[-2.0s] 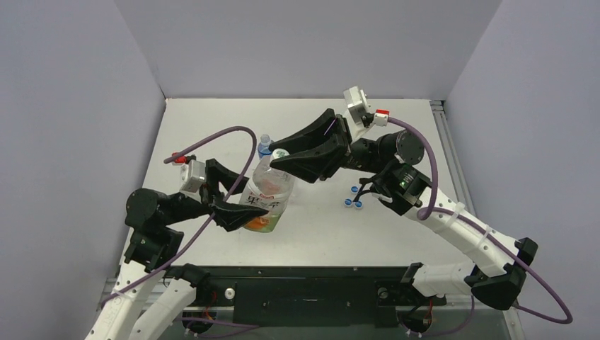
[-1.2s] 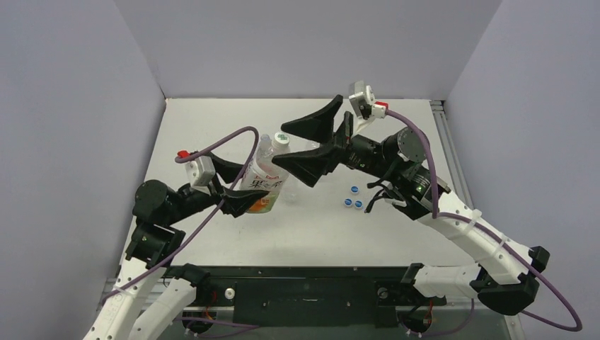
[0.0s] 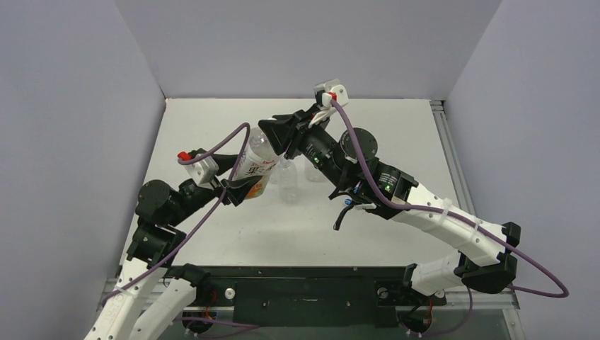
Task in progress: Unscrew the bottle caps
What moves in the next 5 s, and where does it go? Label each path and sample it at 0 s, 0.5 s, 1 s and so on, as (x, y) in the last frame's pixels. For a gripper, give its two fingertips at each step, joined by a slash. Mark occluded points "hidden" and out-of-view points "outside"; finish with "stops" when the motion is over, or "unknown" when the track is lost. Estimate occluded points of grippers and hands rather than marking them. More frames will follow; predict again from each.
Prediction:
large clear bottle with fruit tea label: (257, 162) (262, 174) (266, 186) (263, 176) (257, 162) (255, 159) (255, 159) (255, 160) (257, 167) (263, 186) (266, 194)
white bottle cap with green logo: (269, 124) (272, 135) (276, 149) (275, 141) (271, 126) (269, 122) (269, 123) (268, 123) (269, 128) (273, 147) (276, 159)
robot's left gripper: (246, 157)/(259, 173) (248, 162)/(260, 178) (261, 184)/(265, 205) (256, 167)/(265, 186) (245, 155)/(259, 171) (244, 154)/(258, 170) (243, 156)/(258, 172) (243, 156)/(257, 172) (249, 163)/(261, 179) (258, 178)/(263, 200) (262, 186)/(265, 209)
robot's right gripper: (262, 121)/(271, 117) (259, 128)/(266, 120) (268, 165)/(266, 151) (278, 158)/(280, 127) (258, 123)/(272, 115) (257, 124)/(275, 117) (258, 123)/(271, 119) (260, 122)/(270, 118) (265, 126)/(273, 120) (267, 153)/(265, 141) (268, 169)/(260, 149)

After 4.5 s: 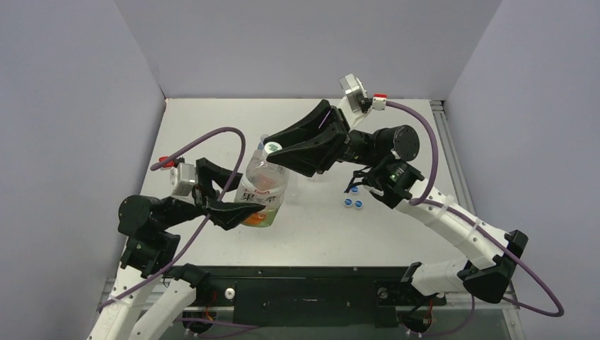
large clear bottle with fruit tea label: (263, 188) (266, 194) (262, 166) (256, 158) (255, 157) (255, 157) (260, 164) (266, 189) (269, 192) (262, 167) (255, 155)
white bottle cap with green logo: (273, 149) (277, 160) (271, 127) (267, 119) (266, 117) (265, 117) (271, 124) (278, 149) (282, 153) (274, 130) (267, 116)
robot's left gripper: (259, 179)/(263, 201) (262, 186)/(265, 208) (252, 159)/(263, 177) (245, 153)/(259, 168) (245, 153)/(259, 168) (245, 153)/(259, 169) (250, 159)/(262, 175) (265, 183)/(267, 203) (267, 189)/(267, 211) (253, 160)/(264, 178) (241, 147)/(256, 162)
robot's right gripper: (267, 155)/(264, 142) (268, 170)/(260, 145) (279, 127)/(301, 106) (263, 118)/(286, 108) (257, 116)/(275, 108) (258, 113)/(269, 109) (264, 119)/(272, 112) (271, 150)/(271, 138) (275, 169)/(270, 144) (281, 118)/(302, 96) (253, 121)/(277, 110)

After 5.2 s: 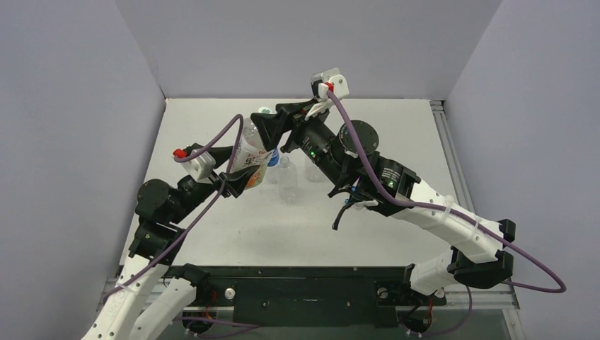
large clear bottle with fruit tea label: (252, 152) (252, 152) (254, 156) (255, 159) (259, 166) (266, 178) (266, 175) (256, 155) (253, 153) (253, 154) (260, 166)
white bottle cap with green logo: (264, 113) (263, 114) (264, 117) (266, 119) (270, 126) (277, 139) (277, 137) (268, 117) (265, 117) (265, 117) (270, 129)
robot's left gripper: (241, 147)/(257, 162) (241, 148)/(256, 163) (241, 148)/(256, 163) (241, 149)/(256, 163) (256, 167)/(265, 186) (266, 185)/(268, 207) (259, 166)/(268, 185) (243, 148)/(258, 164) (241, 149)/(256, 164) (241, 149)/(256, 165) (258, 168)/(266, 187)
robot's right gripper: (253, 115)/(275, 106) (253, 110)/(269, 104) (253, 109)/(267, 104) (255, 108)/(265, 104) (263, 138)/(266, 127) (271, 166)/(268, 152) (289, 125)/(301, 95) (250, 119)/(275, 105) (254, 114)/(272, 105) (256, 114)/(266, 109) (257, 138)/(260, 127)

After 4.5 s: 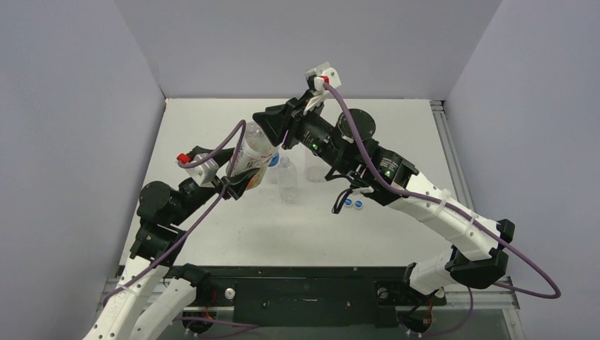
large clear bottle with fruit tea label: (253, 154) (260, 167) (267, 180) (267, 175) (261, 158) (254, 152) (254, 153) (255, 154) (260, 162) (268, 182) (269, 186)
white bottle cap with green logo: (264, 117) (271, 129) (278, 141) (276, 136) (270, 119) (262, 112) (262, 112) (263, 112) (269, 120) (276, 141) (280, 146)
robot's left gripper: (241, 150)/(256, 165) (259, 170)/(266, 190) (266, 181)/(268, 203) (263, 168)/(270, 186) (251, 152)/(263, 169) (244, 149)/(258, 164) (243, 150)/(258, 164) (243, 150)/(257, 165) (250, 159)/(263, 173) (265, 175)/(269, 196) (268, 181)/(270, 202)
robot's right gripper: (256, 114)/(265, 109) (258, 141)/(260, 130) (264, 162)/(261, 149) (267, 153)/(272, 120) (255, 125)/(283, 107) (256, 109)/(276, 101) (251, 110)/(269, 103) (254, 107)/(265, 103) (265, 118)/(273, 112) (270, 144)/(268, 132) (276, 157)/(270, 135)

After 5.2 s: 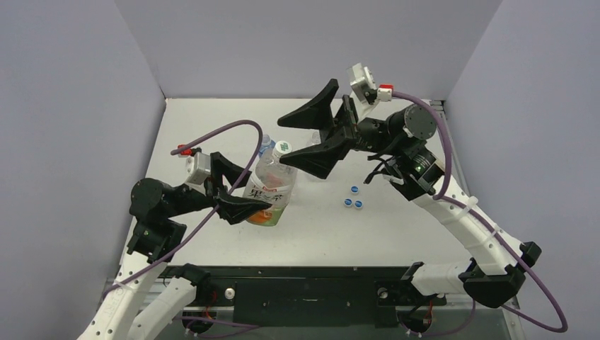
large clear bottle with fruit tea label: (270, 187) (263, 161) (257, 152) (256, 152) (256, 153) (259, 157) (270, 179) (271, 190) (269, 193) stops
white bottle cap with green logo: (282, 148) (273, 120) (267, 112) (265, 111) (264, 111) (266, 115) (275, 135) (317, 130) hidden hidden hidden
robot's left gripper: (267, 179)/(270, 200) (258, 159)/(268, 176) (245, 147)/(260, 162) (246, 149)/(260, 163) (245, 149)/(260, 164) (246, 152)/(260, 166) (264, 176)/(270, 194) (268, 184)/(271, 203) (264, 184)/(268, 204) stops
robot's right gripper: (281, 156)/(278, 120) (281, 116)/(298, 87) (255, 112)/(282, 98) (257, 106)/(275, 98) (255, 108)/(266, 104) (255, 109)/(264, 104) (262, 134)/(264, 123) (294, 115)/(297, 106) (355, 164)/(363, 165) (365, 177)/(372, 179) (366, 181)/(373, 184)

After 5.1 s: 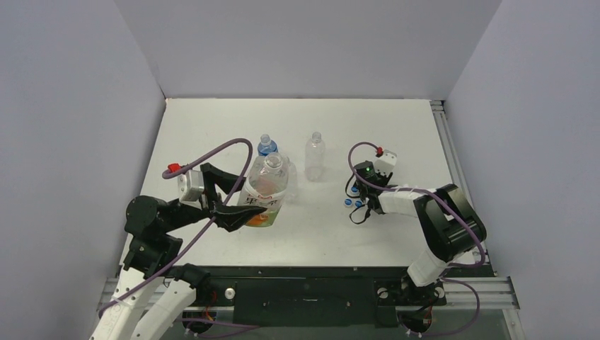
large clear bottle with fruit tea label: (264, 191) (266, 190) (266, 189) (266, 189) (268, 185) (300, 192) (316, 195) (319, 195) stops
robot's left gripper: (259, 182)/(265, 203) (260, 182)/(266, 203) (261, 182)/(267, 201) (262, 181)/(268, 201) (261, 175)/(271, 203) (252, 175)/(269, 199) (235, 170)/(259, 186) (229, 169)/(256, 183) (228, 169)/(255, 182) (225, 170)/(252, 181) (203, 158)/(230, 161)
robot's right gripper: (363, 180)/(374, 185) (362, 156)/(380, 163) (325, 130)/(342, 116) (267, 164)/(275, 141) (265, 155)/(268, 146) (297, 154)/(304, 148) (314, 166)/(322, 163) (316, 170)/(325, 168) (318, 171)/(330, 169) (314, 172)/(341, 167) (389, 119)/(417, 130)

